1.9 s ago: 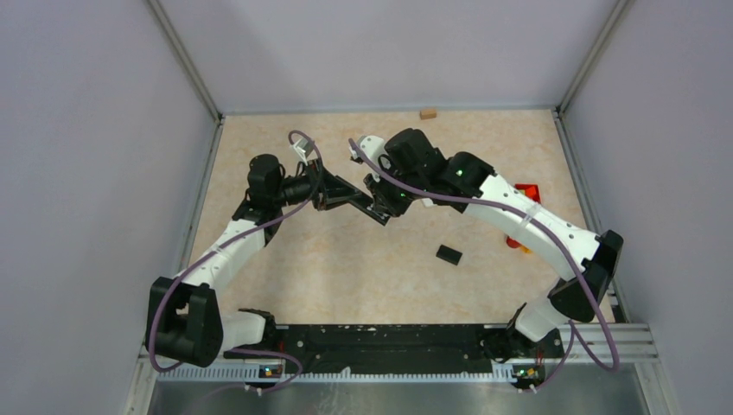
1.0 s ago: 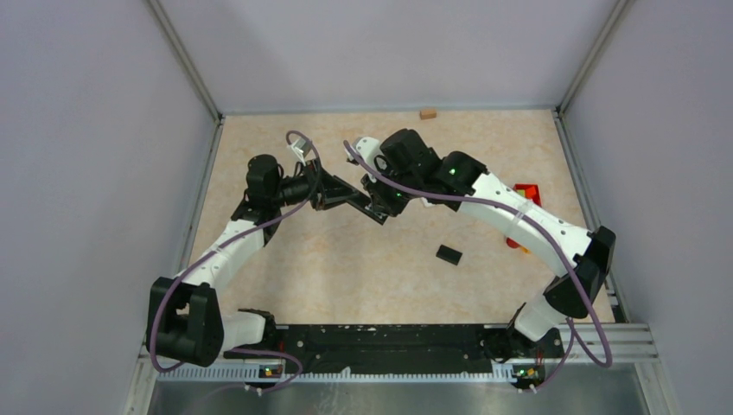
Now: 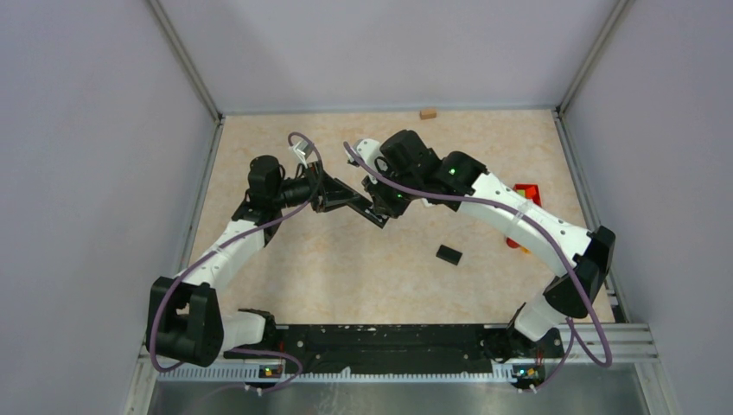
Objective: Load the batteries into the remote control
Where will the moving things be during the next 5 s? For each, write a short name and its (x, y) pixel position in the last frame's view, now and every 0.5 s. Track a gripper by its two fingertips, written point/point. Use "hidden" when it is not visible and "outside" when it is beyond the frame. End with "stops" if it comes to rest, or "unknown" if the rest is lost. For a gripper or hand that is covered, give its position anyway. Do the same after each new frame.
black remote control: (360, 203) (360, 203) (360, 203) (359, 200) (359, 197) (358, 192) (357, 186) (356, 184) stops
robot's left gripper: (358, 196)/(358, 194) (357, 196)/(358, 194) (357, 196)/(358, 194) (357, 196)/(358, 194) (357, 195)/(358, 192) (355, 183)/(355, 180) (354, 179)/(353, 176) stops
robot's right gripper: (376, 210)/(377, 209) (377, 207)/(378, 206) (378, 207)/(379, 207) (377, 210)/(379, 207) (385, 196)/(404, 189) (391, 198)/(406, 202) (394, 186)/(400, 191) (389, 189)/(392, 191) (385, 189)/(388, 192) (382, 185)/(385, 187) (381, 189)/(395, 191)

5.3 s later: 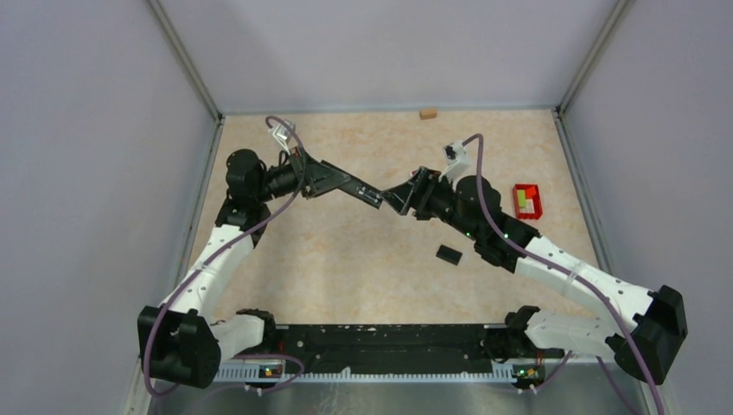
black remote control: (352, 185) (352, 190) (350, 190) (346, 193) (339, 198) (335, 199) (334, 200) (340, 204) (353, 214) stops
robot's left gripper: (349, 178)/(350, 176) (349, 182)/(350, 181) (348, 183)/(349, 182) (344, 185)/(345, 184) (332, 190)/(334, 188) (330, 192)/(332, 190) (330, 194)/(331, 191) (336, 202)/(338, 199) (351, 208)/(353, 206) stops
robot's right gripper: (382, 192)/(399, 193) (377, 192)/(390, 192) (376, 199)/(380, 199) (399, 192)/(418, 189) (430, 245)/(448, 232) (447, 263)/(460, 249) (449, 264)/(456, 256) (422, 255)/(429, 245) (377, 241)/(383, 229) (369, 234)/(376, 222) (368, 235)/(375, 224)

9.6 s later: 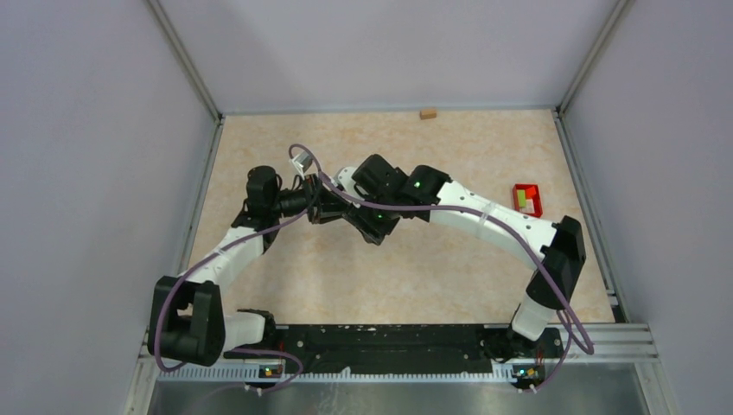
black remote control: (355, 218) (352, 218) (352, 219) (354, 217) (356, 215) (354, 210) (350, 206) (348, 204) (348, 204) (348, 204) (345, 209)
robot's left gripper: (354, 210)/(355, 208) (354, 212)/(355, 209) (353, 214)/(354, 211) (353, 213)/(353, 210) (353, 207)/(353, 204) (352, 203)/(352, 200) (350, 199)/(350, 197) (347, 193)/(347, 191) (346, 191)/(346, 190) (349, 194)/(350, 193) (347, 201)/(347, 201)
robot's right gripper: (367, 238)/(376, 225) (361, 238)/(372, 222) (351, 238)/(366, 217) (352, 223)/(370, 206) (371, 213)/(389, 212) (365, 212)/(377, 215) (363, 212)/(369, 214) (354, 207)/(357, 208) (347, 206)/(350, 205) (357, 214)/(369, 199) (353, 224)/(359, 214)

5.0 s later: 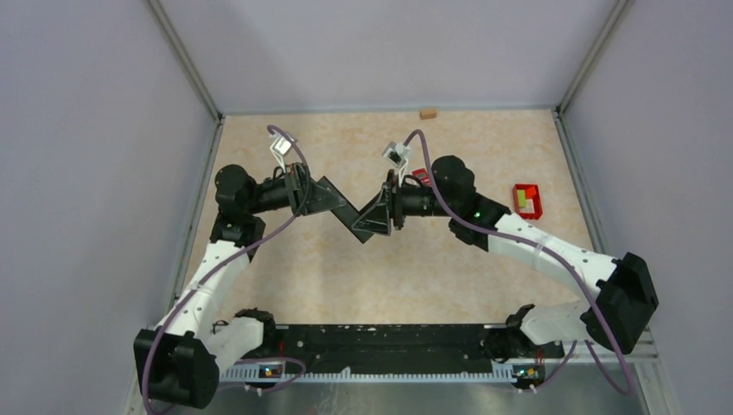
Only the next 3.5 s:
black remote control: (345, 210) (340, 201) (379, 199) (418, 197) (454, 196) stops
robot's left gripper: (347, 200)/(347, 201) (343, 198)/(347, 202) (312, 195)/(334, 193) (312, 199)/(334, 195) (313, 199)/(335, 195) (313, 199)/(335, 195) (292, 191)/(319, 186) (250, 183)/(284, 177)
robot's right gripper: (352, 223)/(357, 215) (347, 213)/(348, 212) (406, 201)/(409, 201) (467, 205)/(469, 205) (461, 201)/(465, 200) (449, 205)/(461, 202) (455, 177)/(490, 178) (585, 175)/(625, 196)

